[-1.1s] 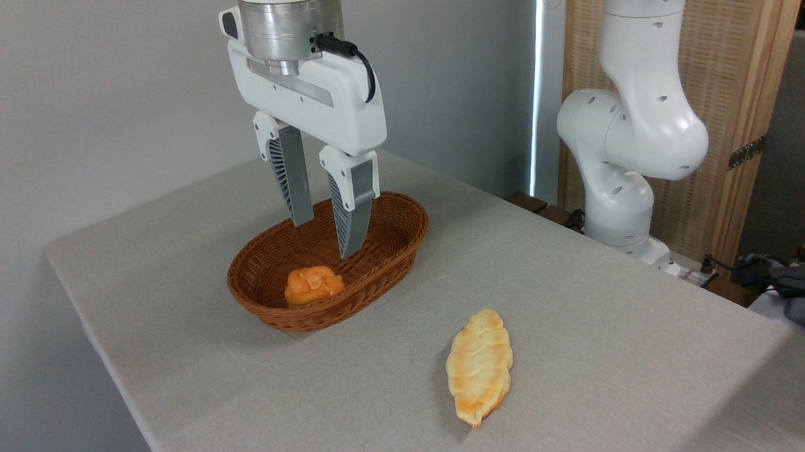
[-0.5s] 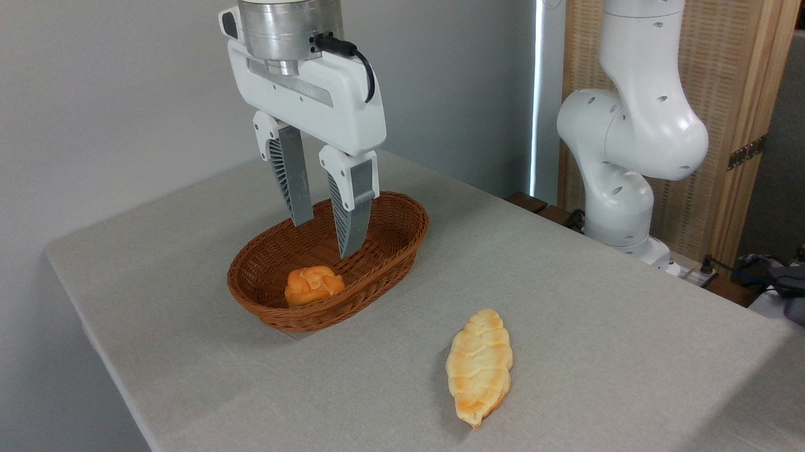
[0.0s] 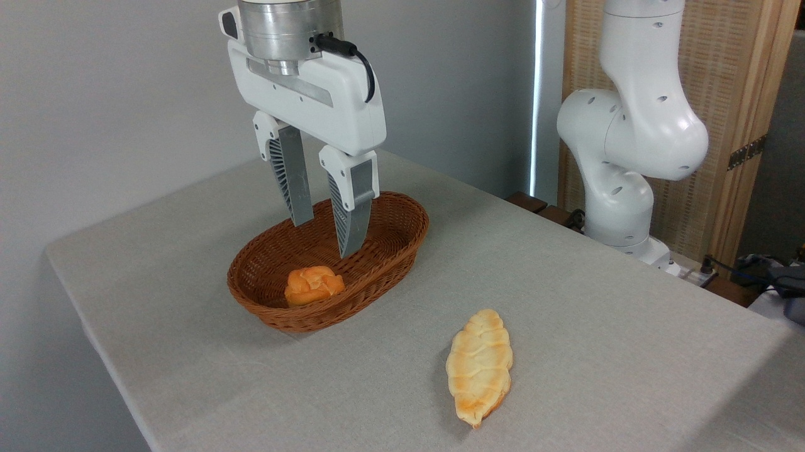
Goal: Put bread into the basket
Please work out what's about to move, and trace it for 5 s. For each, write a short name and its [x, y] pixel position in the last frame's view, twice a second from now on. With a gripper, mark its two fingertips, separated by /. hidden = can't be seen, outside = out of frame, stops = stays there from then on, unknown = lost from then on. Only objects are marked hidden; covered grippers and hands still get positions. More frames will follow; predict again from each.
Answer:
robot gripper: [303, 223]/[351, 255] [303, 223]/[351, 255] [306, 224]/[354, 256] [361, 244]/[419, 271] [429, 279]/[500, 302] [450, 323]/[524, 345] [447, 353]/[518, 375] [440, 370]/[509, 394] [441, 378]/[507, 402] [439, 380]/[503, 403] [438, 381]/[491, 402]

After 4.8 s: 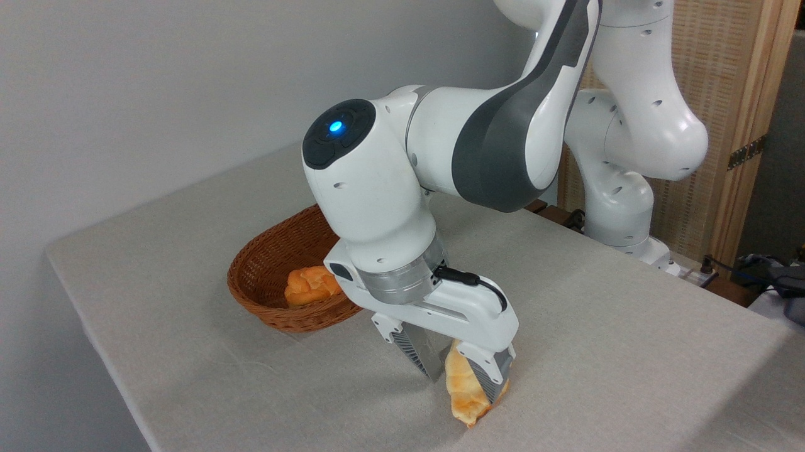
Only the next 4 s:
long pale braided bread: [478, 368] [471, 359] [446, 329] [421, 299] [359, 224] [327, 190] [324, 242] [303, 261] [301, 262]
robot gripper: [435, 380]/[496, 402] [432, 371]/[480, 391] [410, 337]/[450, 354] [387, 303]/[419, 317] [327, 225]/[351, 235] [295, 183]/[315, 194] [281, 184]/[311, 204] [278, 194]/[315, 217] [309, 227]/[356, 255]

